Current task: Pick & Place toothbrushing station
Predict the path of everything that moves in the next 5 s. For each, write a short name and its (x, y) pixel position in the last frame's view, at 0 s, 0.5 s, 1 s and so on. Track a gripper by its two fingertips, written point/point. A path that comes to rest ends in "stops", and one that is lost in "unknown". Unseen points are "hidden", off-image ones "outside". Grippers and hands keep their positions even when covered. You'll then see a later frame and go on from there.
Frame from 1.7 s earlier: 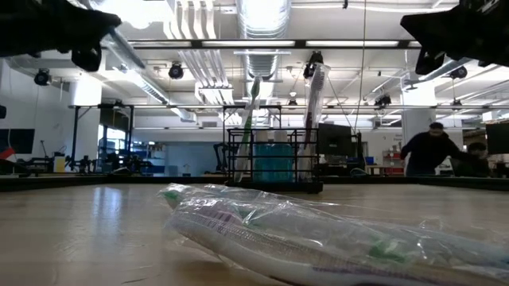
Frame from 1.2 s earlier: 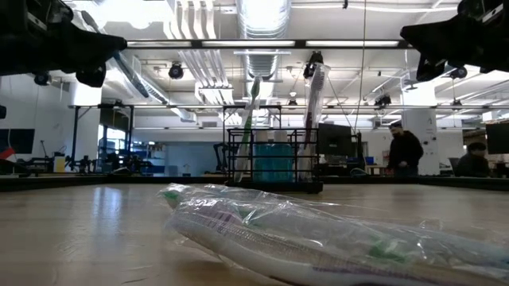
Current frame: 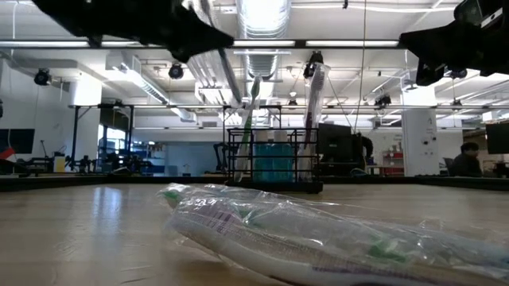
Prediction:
wrapped blue toothbrush with grey head: (220, 54) (233, 78) (240, 104) (242, 121) (243, 126) (241, 128) (235, 130) stops
robot's left gripper: (229, 35)/(229, 35) (246, 67)/(246, 67) (250, 97)/(251, 97) (255, 123)/(255, 123) (254, 119)/(256, 122) (247, 88)/(248, 87) (227, 50)/(226, 43) (169, 18)/(166, 14) (140, 59)/(140, 59) (133, 81)/(133, 81) (130, 76)/(130, 76)
robot's right gripper: (400, 37)/(399, 38) (399, 42)/(399, 43) (399, 43)/(399, 43) (399, 43)/(399, 43) (399, 43)/(399, 43) (399, 44)/(398, 44) (398, 45)/(398, 45) (398, 45)/(398, 45) (398, 44)/(398, 44) (398, 47)/(398, 47) (406, 45)/(406, 45)

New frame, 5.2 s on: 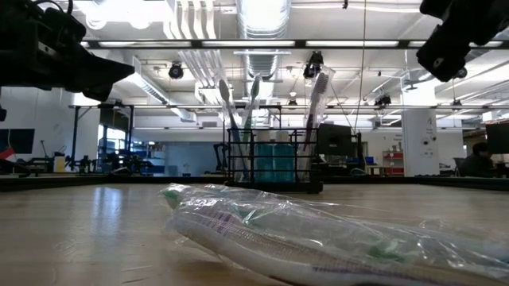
wrapped orange toothbrush: hidden hidden hidden hidden hidden hidden hidden (413, 3) (400, 9) (419, 19) (425, 29)
wrapped blue and white toothbrush: (374, 228) (374, 228) (374, 228) (374, 228) (374, 228) (372, 227) (362, 223) (356, 221) stops
robot's left gripper: (130, 75)/(130, 75) (130, 77)/(130, 77) (130, 77)/(130, 77) (128, 81)/(127, 81) (127, 84)/(127, 83) (127, 85)/(127, 85) (126, 88)/(126, 88) (126, 91)/(126, 91) (126, 91)/(126, 91) (129, 93)/(129, 93) (131, 93)/(130, 92)
robot's right gripper: (418, 55)/(418, 55) (486, 27)/(485, 28) outside outside outside outside outside outside outside outside outside

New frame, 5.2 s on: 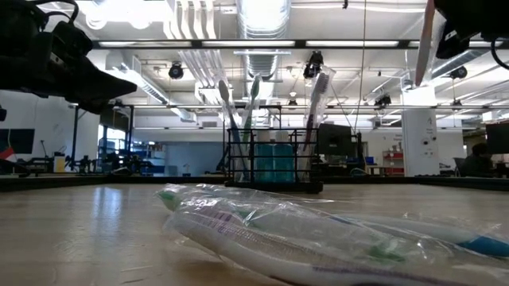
wrapped orange toothbrush: (426, 33) (427, 41) (420, 37) (403, 21) (352, 11) (311, 33) (299, 61) (299, 77) (300, 80) (297, 85) (293, 101)
robot's right gripper: outside (433, 11)/(433, 11) (429, 16)/(429, 16) outside outside outside (299, 54)/(299, 54) (299, 51)/(299, 51) (299, 60)/(299, 60) (299, 65)/(299, 65) (293, 87)/(293, 87)

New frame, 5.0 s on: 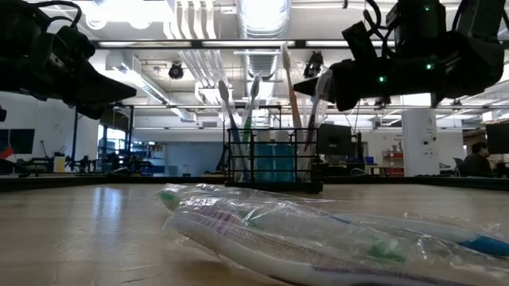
wrapped orange toothbrush: (293, 101) (297, 114) (301, 121) (304, 125) stops
robot's right gripper: (293, 87)/(293, 87) (302, 104)/(302, 104) (305, 117)/(305, 116) (304, 117)/(304, 117) (308, 103)/(311, 104) (333, 29)/(332, 38) outside/(383, 0) (409, 19)/(409, 19) (405, 43)/(405, 43) (404, 43)/(404, 43) (379, 60)/(379, 60)

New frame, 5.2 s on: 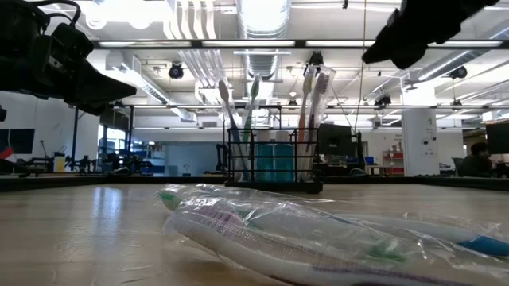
wrapped blue and white toothbrush: (356, 221) (356, 221) (356, 221) (356, 221) (348, 218) (347, 220) (344, 218) (337, 205) (268, 77) (323, 57) (378, 37)
wrapped green and white toothbrush: (282, 224) (282, 224) (282, 224) (282, 224) (282, 224) (282, 224) (282, 224) (262, 223) stops
robot's left gripper: (130, 95)/(130, 95) (130, 96)/(130, 96) (128, 97)/(128, 97) (127, 97)/(127, 97) (126, 97)/(126, 97) (126, 97)/(125, 97) (125, 97)/(125, 97) (125, 97)/(125, 97) (125, 97)/(125, 97) (126, 96)/(125, 96) (128, 84)/(128, 84)
robot's right gripper: (363, 59)/(363, 59) (285, 70)/(285, 72) (231, 163)/(250, 170) (254, 187)/(267, 188) (260, 196)/(271, 195) (249, 184)/(263, 186) (264, 233)/(274, 227) (282, 206)/(283, 206) (234, 66)/(234, 66) outside outside

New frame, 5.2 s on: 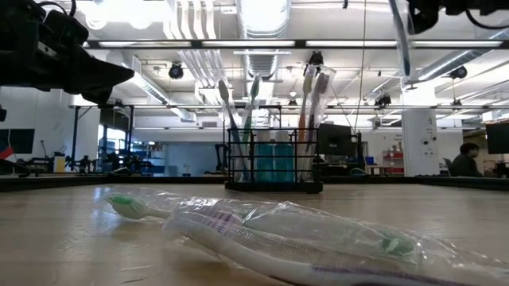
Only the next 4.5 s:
wrapped blue and white toothbrush: (400, 29) (415, 38) (416, 36) (384, 16) (326, 6) (286, 6) (255, 5) (262, 5) (246, 5) (189, 2)
robot's left gripper: (130, 79)/(129, 79) (131, 71)/(131, 71) (131, 53)/(131, 53) outside outside outside outside outside outside outside
robot's right gripper: outside (416, 5)/(416, 5) (422, 6)/(422, 6) outside outside outside outside outside outside outside

